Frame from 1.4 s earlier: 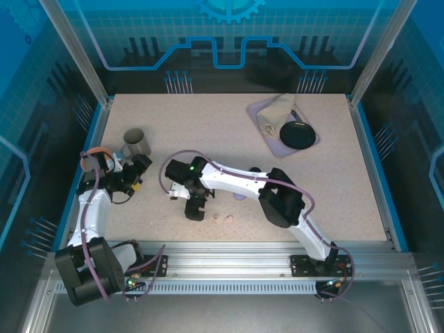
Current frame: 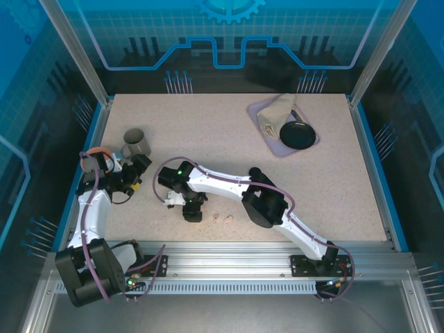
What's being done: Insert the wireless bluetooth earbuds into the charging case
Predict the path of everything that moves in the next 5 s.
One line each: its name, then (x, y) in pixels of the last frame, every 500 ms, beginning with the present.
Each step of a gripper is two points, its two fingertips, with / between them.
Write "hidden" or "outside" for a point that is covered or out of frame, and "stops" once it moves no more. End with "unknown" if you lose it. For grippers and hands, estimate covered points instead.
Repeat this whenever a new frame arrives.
pink charging case: hidden hidden hidden hidden (217, 181) (218, 179) (219, 177) (221, 176) (225, 173) (229, 173) (232, 175)
robot's left gripper: (141, 180)/(151, 163) (141, 180)/(151, 163) (144, 179)/(153, 163) (172, 179)/(179, 166) (201, 180)/(208, 172) (214, 181)/(221, 175) (219, 182)/(223, 180) (221, 181)/(223, 180) (220, 170)/(222, 171) (228, 174)/(229, 178) (228, 176)/(229, 181)
robot's right gripper: (197, 218)/(199, 201) (198, 215)/(200, 202) (209, 212)/(211, 201) (220, 195)/(222, 184) (218, 186)/(220, 174) (218, 185)/(221, 174) (219, 185)/(221, 173) (219, 187)/(223, 171) (238, 184)/(249, 157) (242, 187)/(253, 159) (234, 181)/(241, 152)

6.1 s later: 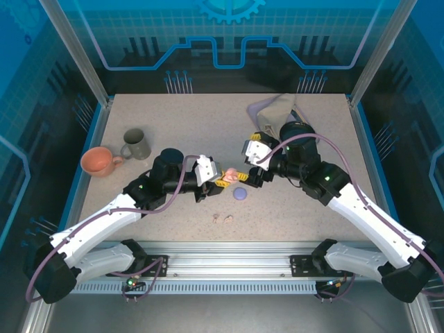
pink charging case: (230, 176) (225, 174) (216, 171) (207, 170) (200, 173) (198, 176) stops
robot's left gripper: (227, 178)/(228, 183) (222, 179)/(223, 183) (211, 174)/(213, 178) (205, 173)/(207, 178) (196, 177)/(199, 182) (195, 179)/(197, 184) stops
robot's right gripper: (239, 171)/(249, 142) (247, 181)/(259, 154) (243, 198)/(253, 183) (228, 208)/(242, 207) (213, 212)/(226, 212) (209, 218)/(221, 217) (211, 220)/(222, 219) (211, 217)/(221, 216) (212, 218)/(220, 218) stops

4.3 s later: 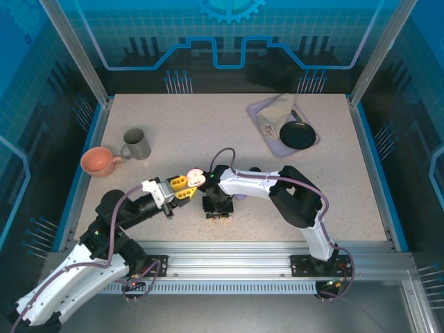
pink charging case: (196, 178) (197, 178) (197, 178) (196, 178) (199, 179) (213, 182) (221, 181) (222, 179) (222, 179) (223, 178) (219, 175)
pink earbud: (215, 218) (217, 218) hidden hidden hidden (248, 176) (233, 177) (225, 177) (222, 178) (220, 178) (217, 177)
robot's left gripper: (193, 181)/(195, 186) (193, 182)/(196, 186) (194, 182)/(196, 186) (193, 181)/(196, 185) (194, 183)/(197, 187) (209, 186)/(211, 190) (218, 183)/(220, 187) (220, 182)/(221, 186) (220, 181)/(222, 186) (221, 181)/(222, 185) (218, 178)/(220, 183)
robot's right gripper: (213, 218)/(220, 218) (215, 218)/(220, 218) (216, 217)/(220, 216) (223, 207)/(227, 206) (238, 199)/(242, 198) (251, 175)/(254, 173) (235, 173)/(237, 168) (226, 176)/(228, 171) (223, 179)/(225, 174) (221, 180)/(224, 172) (231, 173)/(244, 154)

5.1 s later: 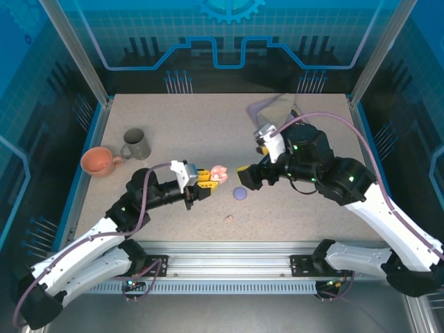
pink charging case: (219, 174) (203, 173) (196, 176) (194, 177) (194, 177) (194, 177) (194, 177) (194, 177) (197, 177) (200, 176) (205, 176)
pink earbud: (216, 177) (201, 176) (193, 179) (190, 180) (190, 180) (190, 180) (190, 180) (190, 180) (193, 179) (198, 179) (203, 179)
robot's left gripper: (215, 177)/(217, 182) (200, 177)/(202, 182) (192, 180)/(195, 184) (190, 181)/(193, 185) (190, 181)/(193, 185) (190, 181)/(193, 185) (190, 181)/(193, 185) (191, 181)/(193, 185) (191, 181)/(193, 185) (192, 181)/(194, 185) (203, 180)/(206, 183)
robot's right gripper: (239, 170)/(257, 151) (243, 183)/(265, 185) (228, 209)/(247, 215) (218, 214)/(234, 221) (223, 218)/(236, 223) (225, 215)/(235, 219) (226, 215)/(234, 218) (227, 217)/(233, 218) (228, 216)/(233, 218) (233, 209)/(238, 210) (238, 184)/(243, 184)

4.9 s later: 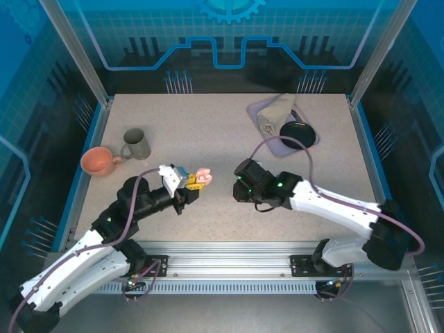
pink charging case: (203, 176) (210, 175) (216, 173) (217, 173) (217, 173) (218, 173) (218, 172) stops
pink earbud: (201, 179) (208, 177) (214, 176) (215, 176) (215, 176) stops
robot's left gripper: (200, 180)/(203, 184) (209, 178)/(211, 181) (214, 176)/(216, 180) (215, 176)/(217, 179) (215, 176)/(217, 180) (215, 176)/(217, 180) (215, 176)/(217, 180) stops
robot's right gripper: (237, 191)/(242, 191) (240, 169)/(245, 167) (226, 163)/(230, 161) (222, 165)/(227, 164) (222, 167)/(227, 166) (221, 168)/(225, 167) (220, 172)/(227, 169) (221, 171)/(236, 166) (234, 170)/(249, 161) (234, 176)/(244, 166) (224, 175)/(233, 165)

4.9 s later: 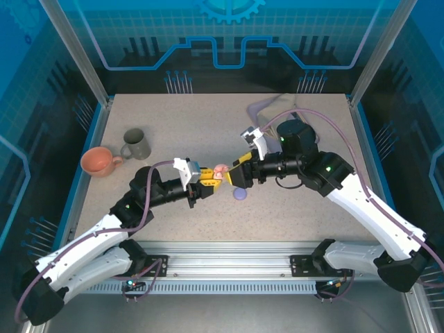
robot's right gripper: (226, 175)/(235, 165) (223, 177)/(230, 167) (222, 177)/(230, 168) (222, 179)/(230, 170) (226, 177)/(236, 165) (224, 180)/(233, 167) (220, 182)/(226, 171) (225, 181)/(231, 167) (237, 183)/(246, 161) (241, 190)/(241, 163) (232, 184)/(231, 168)

